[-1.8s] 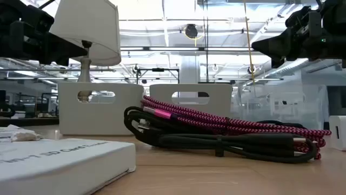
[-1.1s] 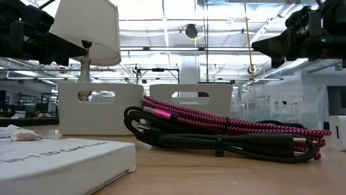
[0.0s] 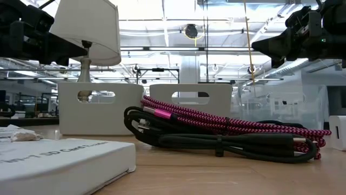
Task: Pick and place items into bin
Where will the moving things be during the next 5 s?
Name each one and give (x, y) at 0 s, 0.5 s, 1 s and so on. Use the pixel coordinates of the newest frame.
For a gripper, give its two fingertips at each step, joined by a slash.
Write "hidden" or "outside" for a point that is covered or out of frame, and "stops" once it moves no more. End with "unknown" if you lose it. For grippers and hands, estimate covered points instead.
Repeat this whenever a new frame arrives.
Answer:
robot's left gripper: (87, 53)/(86, 52) (87, 53)/(86, 52) (87, 53)/(86, 52) (87, 53)/(86, 52) (87, 53)/(86, 52) (88, 51)/(86, 50) (89, 45)/(88, 44) (89, 45)/(88, 44) (90, 46)/(89, 46) (90, 42)/(90, 42) (90, 43)/(90, 42)
robot's right gripper: (252, 60)/(252, 60) (252, 60)/(252, 60) (252, 60)/(252, 60) (252, 60)/(252, 60) (252, 60)/(252, 60) (252, 56)/(252, 56) (253, 46)/(253, 46) (254, 7)/(250, 11) outside/(283, 17) outside/(341, 43) outside/(321, 106)

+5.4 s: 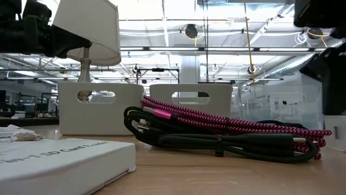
white USB charger: (337, 133) hidden hidden (288, 41) (263, 68) (267, 104) (265, 112) hidden hidden hidden hidden
robot's right gripper: outside/(323, 139) outside/(335, 167) outside (247, 40)/(243, 43) (248, 89)/(247, 88) (253, 111)/(252, 110) (252, 111)/(251, 110) (287, 25)/(273, 41) outside outside outside

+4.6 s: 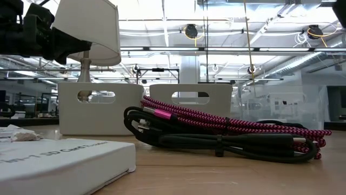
black charger: hidden hidden hidden hidden (264, 58) (264, 89) (264, 111) (264, 118) stops
robot's left gripper: (90, 47)/(90, 47) (90, 47)/(90, 47) (90, 47)/(90, 47) (90, 47)/(90, 47) (90, 47)/(90, 47) (90, 47)/(90, 47) (90, 47)/(90, 47) (90, 47)/(90, 47) (92, 45)/(90, 43) (108, 31)/(100, 27) (76, 14)/outside
robot's right gripper: outside outside outside outside (255, 67)/(253, 70) (254, 110)/(252, 109) (261, 125)/(258, 124) (252, 117)/(248, 115) (229, 42)/(226, 49) (226, 24)/(223, 28) (261, 26)/(261, 26)

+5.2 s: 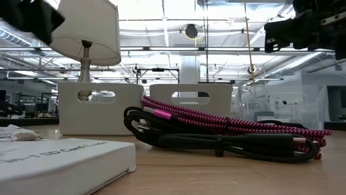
flat white package: (11, 132) (11, 132) (11, 132) (13, 133) (27, 125) (70, 73) (90, 63) (97, 82) (104, 101) hidden hidden
robot's left gripper: (50, 44)/(19, 30) (23, 110)/outside (43, 120)/(8, 126) (30, 146)/outside (22, 121)/(20, 121) (96, 21)/(95, 21) (105, 73)/(104, 73) (114, 80)/(114, 80) (120, 97)/(117, 98) (129, 84)/(124, 87) (70, 67)/(70, 67)
robot's right gripper: (263, 32)/(263, 32) (264, 25)/(264, 25) (263, 29)/(263, 29) (263, 28)/(263, 28) (263, 28)/(263, 28) (263, 28)/(263, 28) (262, 31)/(262, 31) (262, 31)/(262, 31) (260, 34)/(260, 34) stops

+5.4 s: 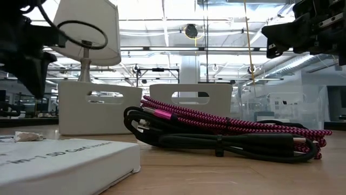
SD card reader box: (63, 165) (63, 165) (63, 165) (63, 165) (63, 165) (63, 165) (63, 165) (63, 165) (64, 166) (66, 166) (75, 128)
robot's left gripper: (45, 97)/(45, 97) (59, 103)/(59, 103) (80, 102)/(80, 102) (78, 99)/(78, 100) (49, 85)/(48, 84) (66, 82)/(39, 70) (74, 133)/(16, 134) (86, 114)/(32, 103) (101, 132)/(52, 130) (83, 159)/(47, 167) (58, 134)/(56, 134)

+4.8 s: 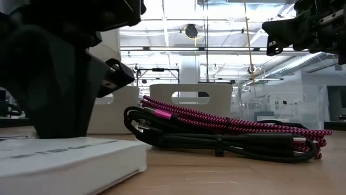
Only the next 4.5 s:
SD card reader box: (66, 164) (88, 74) (103, 33) (109, 65) (110, 92) (108, 100) (108, 102) (107, 105) hidden hidden
robot's left gripper: (51, 168)/(47, 169) (96, 39)/(96, 39) (123, 38)/(123, 38) (128, 62)/(128, 62) (127, 85)/(126, 85) (130, 89)/(129, 89) (131, 94)/(130, 95) (130, 95)/(127, 96) (139, 71)/(129, 76) outside
robot's right gripper: (261, 31)/(261, 31) (261, 32)/(261, 32) (260, 34)/(260, 34) (260, 37)/(260, 37) stops

